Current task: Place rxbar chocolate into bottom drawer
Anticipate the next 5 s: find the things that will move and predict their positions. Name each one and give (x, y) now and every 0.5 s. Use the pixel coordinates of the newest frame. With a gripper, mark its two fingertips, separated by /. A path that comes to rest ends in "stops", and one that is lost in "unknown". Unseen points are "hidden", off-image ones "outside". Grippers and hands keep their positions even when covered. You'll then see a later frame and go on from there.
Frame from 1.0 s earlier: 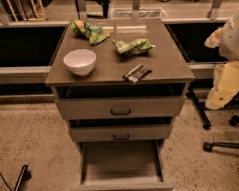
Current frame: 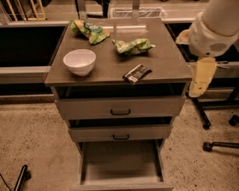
black rxbar chocolate bar: (137, 74) (137, 74) (137, 74) (137, 74) (137, 74) (137, 74) (137, 74) (138, 75) (139, 76) (142, 74) (146, 72)
white gripper with yellow fingers: (176, 42)/(192, 96) (164, 43)/(186, 95) (163, 43)/(189, 94) (146, 48)/(178, 93) (134, 56)/(167, 93) (129, 61)/(161, 95) (126, 64)/(155, 97) (128, 67)/(149, 94) (130, 70)/(142, 88) (132, 71)/(141, 83) (135, 69)/(145, 78)

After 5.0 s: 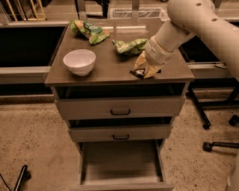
black rxbar chocolate bar: (146, 72) (152, 73) (152, 87) (148, 101) (146, 113) (143, 125) (141, 138) (141, 139) (143, 146) (142, 147) (145, 151)
white gripper with yellow fingers: (135, 69)/(145, 78) (141, 69)/(151, 79) (141, 82)/(152, 94) (137, 96)/(148, 107) (134, 109)/(144, 120) (132, 121)/(141, 132) (130, 133)/(137, 144) (132, 134)/(138, 145) (135, 141)/(140, 151) (135, 142)/(139, 152) (138, 146)/(143, 156)

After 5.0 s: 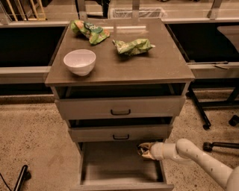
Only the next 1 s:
black rxbar chocolate bar: (145, 151) (146, 157) (145, 159)
white gripper with yellow fingers: (138, 146)/(143, 156) (140, 152)/(144, 162) (138, 154)/(141, 165)

